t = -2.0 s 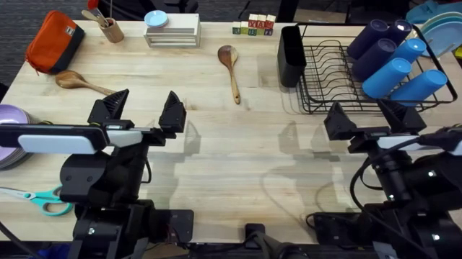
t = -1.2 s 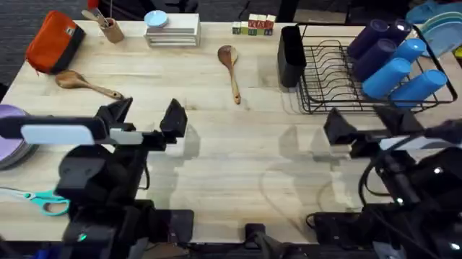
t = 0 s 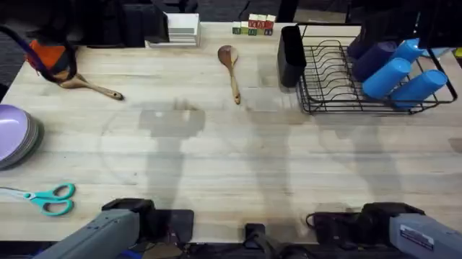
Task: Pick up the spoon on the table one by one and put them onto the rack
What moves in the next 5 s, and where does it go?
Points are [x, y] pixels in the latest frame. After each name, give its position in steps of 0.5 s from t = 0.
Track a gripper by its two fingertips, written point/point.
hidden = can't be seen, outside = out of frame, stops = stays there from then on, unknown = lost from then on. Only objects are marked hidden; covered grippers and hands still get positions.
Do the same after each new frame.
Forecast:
light wooden spoon: [85, 84] [85, 84] [85, 84] [85, 84] [85, 84] [85, 84] [86, 84] [91, 76] [107, 47] [122, 17] hidden
robot's left gripper: [103, 37]/[154, 36] [67, 53]/[113, 35] [58, 60]/[94, 39] [70, 87]/[97, 66] [69, 79]/[93, 57] [85, 93]/[107, 75] [88, 91]/[99, 82] [95, 86]/[95, 86] [93, 85]/[93, 85] [88, 19]/[88, 18] outside
robot's right gripper: [365, 32]/[415, 29] [366, 31]/[415, 28] [366, 31]/[415, 28] [366, 31]/[415, 28] [366, 31]/[415, 28] [366, 31]/[415, 28] [366, 31]/[415, 28] [367, 27]/[417, 23] [367, 27]/[417, 23] [366, 29]/[417, 20] [367, 27]/[419, 13]

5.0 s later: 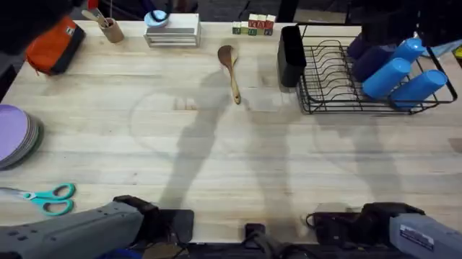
light wooden spoon: hidden hidden [264, 1] [296, 8] [312, 14] [317, 19] [316, 26] [315, 28] [314, 29] [311, 31] [305, 34]
robot's left gripper: outside outside outside outside outside [324, 11]/[324, 11] [315, 30]/[315, 30] [314, 33]/[314, 33] [311, 34]/[311, 34] [308, 37]/[308, 37] [296, 51]/[298, 52]
robot's right gripper: [367, 27]/[419, 13] [367, 28]/[420, 12] [367, 28]/[420, 12] [365, 39]/[416, 23] [382, 37]/[442, 17] [384, 35]/[444, 16] [384, 34]/[444, 15] [379, 35]/[437, 16] [380, 32]/[438, 13] [381, 28]/[440, 9] [381, 28]/[440, 9]

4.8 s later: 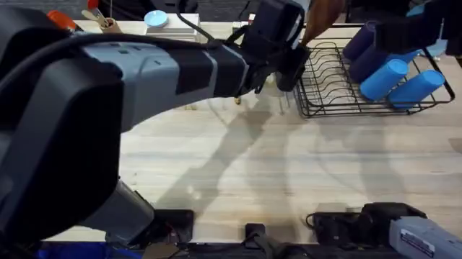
light wooden spoon: [307, 36] [302, 30] [297, 30] stops
robot's left gripper: [300, 50]/[300, 50] [289, 48]/[298, 53] [254, 25]/[289, 39] [213, 36]/[247, 44] [204, 46]/[238, 46] [208, 34]/[245, 26] [209, 31]/[246, 24] [218, 51]/[252, 42] [220, 64]/[250, 59] [219, 74]/[246, 69] [222, 75]/[244, 71]
robot's right gripper: [381, 28]/[440, 9] [381, 28]/[440, 9] [381, 28]/[440, 9] [379, 36]/[436, 17] stops

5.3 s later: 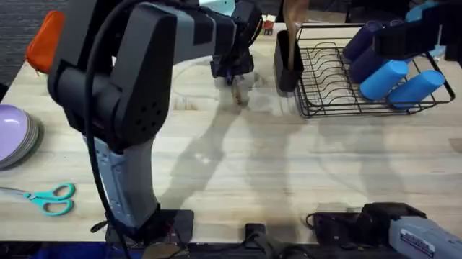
two-tone wooden spoon: [230, 70] [232, 70] [234, 59] [235, 48] [244, 32] [260, 11] [260, 3] [251, 3] [261, 6] [284, 11] [300, 17]
robot's left gripper: [227, 74]/[239, 72] [233, 74]/[234, 73] [234, 73]/[234, 73] [235, 60]/[235, 60] [242, 19]/[242, 19] outside outside outside outside outside [311, 3]/[311, 3]

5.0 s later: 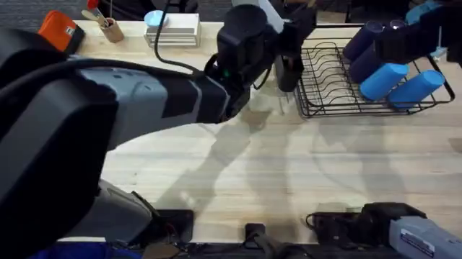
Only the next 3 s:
light wooden spoon: [293, 30] [293, 30] [292, 30] [292, 30] [288, 32] [285, 33] [284, 34]
two-tone wooden spoon: [300, 17] [307, 11] [307, 19] [307, 27] [302, 35] [287, 37] [284, 37]
robot's left gripper: [311, 3]/[311, 3] [315, 0]/[315, 0] [311, 17]/[311, 17] [305, 33]/[305, 33] [299, 46]/[299, 46] [284, 46]/[318, 50] [277, 38]/[315, 42]

